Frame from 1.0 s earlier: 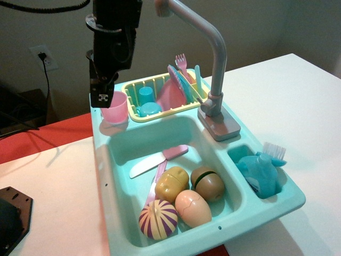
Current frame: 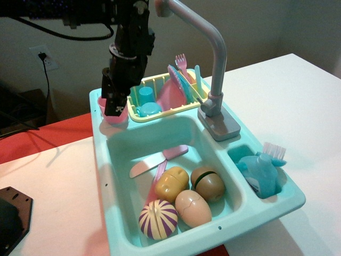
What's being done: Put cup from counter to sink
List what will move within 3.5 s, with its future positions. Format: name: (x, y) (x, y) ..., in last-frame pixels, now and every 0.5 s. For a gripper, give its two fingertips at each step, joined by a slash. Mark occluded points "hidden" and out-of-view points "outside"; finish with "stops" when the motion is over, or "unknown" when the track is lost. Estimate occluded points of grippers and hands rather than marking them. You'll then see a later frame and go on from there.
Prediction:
pink plastic cup: (113, 108) (111, 111) (110, 111) (130, 109) (165, 125) (151, 153) (141, 171) (141, 171)
black robot gripper: (112, 116)/(114, 101) (110, 123)/(112, 110) (108, 126)/(110, 116) (129, 126)/(131, 118) (164, 144)/(165, 135) (152, 169)/(153, 157) (147, 167)/(145, 155) (147, 164)/(144, 151)

